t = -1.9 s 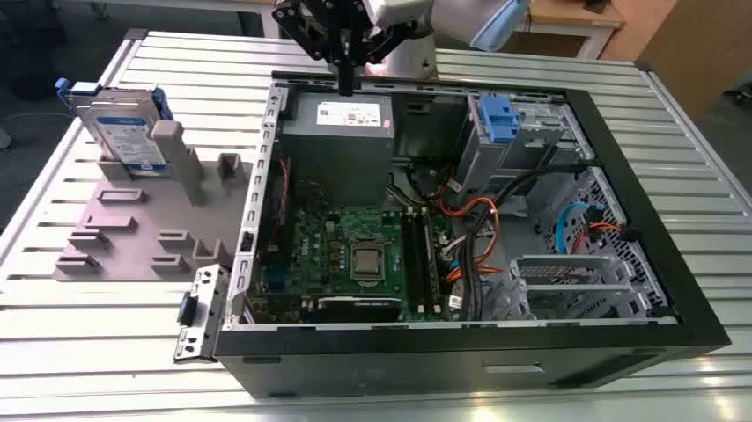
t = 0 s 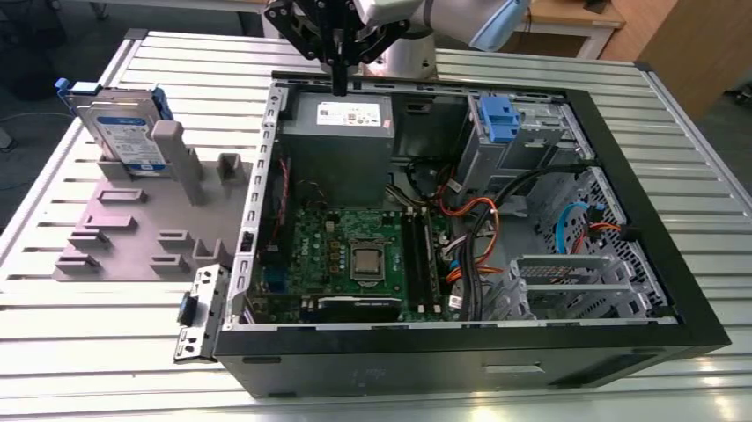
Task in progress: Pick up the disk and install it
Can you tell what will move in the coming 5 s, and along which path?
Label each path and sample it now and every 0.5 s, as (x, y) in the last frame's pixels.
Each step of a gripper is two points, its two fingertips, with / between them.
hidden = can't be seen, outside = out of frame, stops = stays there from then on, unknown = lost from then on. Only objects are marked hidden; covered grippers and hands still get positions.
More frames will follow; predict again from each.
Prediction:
gripper: (342, 92)/(342, 92) (342, 92)/(341, 92) (341, 92)/(341, 92) (339, 92)/(338, 91) (332, 91)/(332, 91) (331, 91)/(331, 91) (331, 91)/(331, 91) (328, 91)/(328, 91) stops

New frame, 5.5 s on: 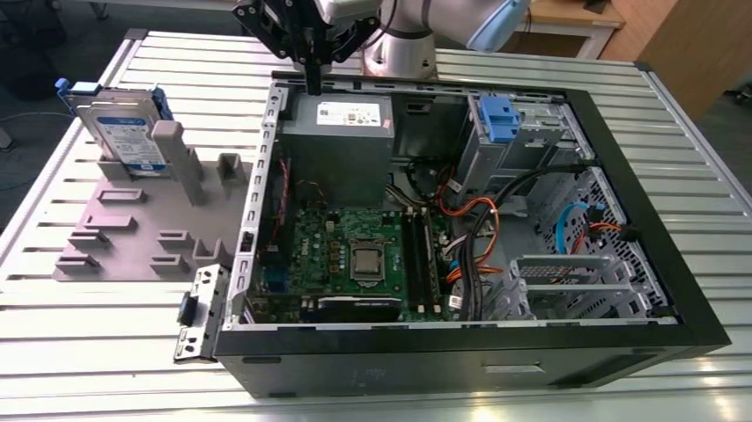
gripper: (318, 91)/(318, 91) (316, 91)/(315, 91) (311, 91)/(311, 91) (308, 91)/(308, 91) (306, 91)/(305, 91) (304, 91)/(303, 91) (302, 91)/(301, 91) (301, 91)/(300, 91) stops

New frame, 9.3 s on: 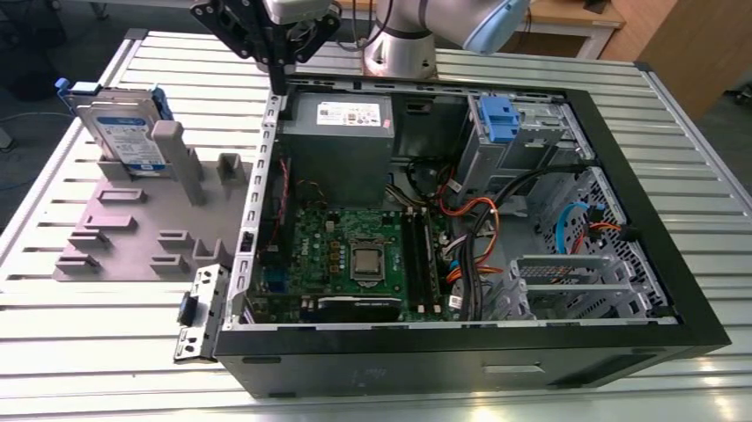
gripper: (284, 91)/(284, 91) (282, 91)/(282, 91) (282, 91)/(281, 91) (281, 91)/(280, 91) (277, 91)/(276, 91) (273, 90)/(272, 90) (270, 90)/(269, 90) (266, 90)/(266, 90) stops

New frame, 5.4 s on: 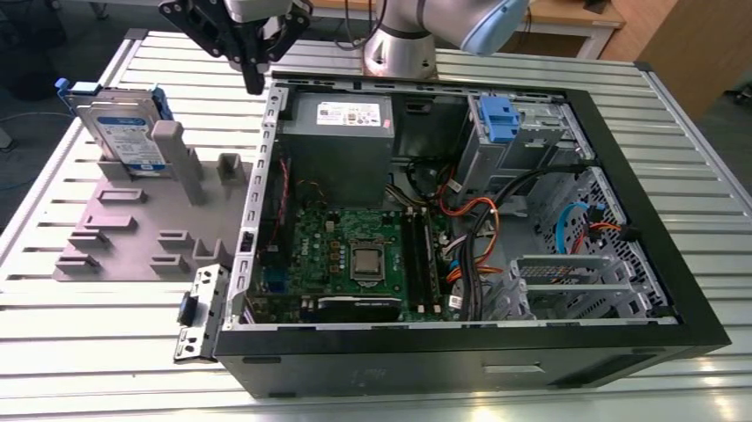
gripper: (260, 90)/(259, 90) (255, 90)/(254, 90) (254, 90)/(254, 90) (252, 90)/(252, 89) (250, 89)/(250, 89) (250, 89)/(249, 89) (248, 89)/(247, 89) (245, 89)/(244, 89) stops

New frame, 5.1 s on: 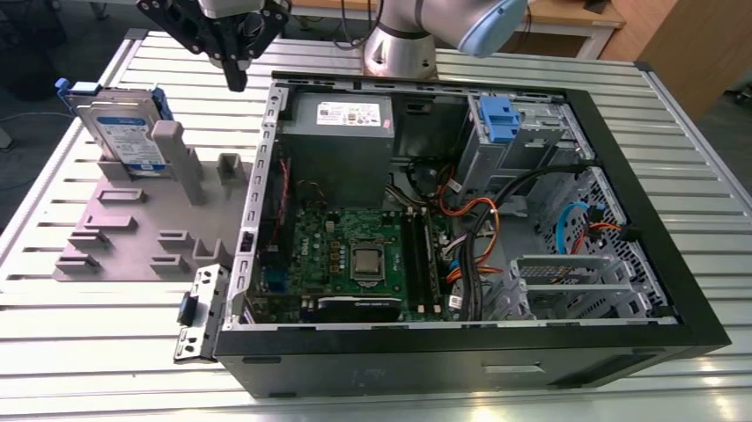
gripper: (241, 87)/(241, 87) (237, 84)/(236, 84) (230, 84)/(229, 84) (226, 84)/(225, 84) (225, 84)/(224, 84) (225, 84)/(224, 84) (222, 84)/(222, 84) (218, 84)/(218, 84) (216, 82)/(216, 82) (209, 82)/(208, 82) (208, 82)/(207, 82)

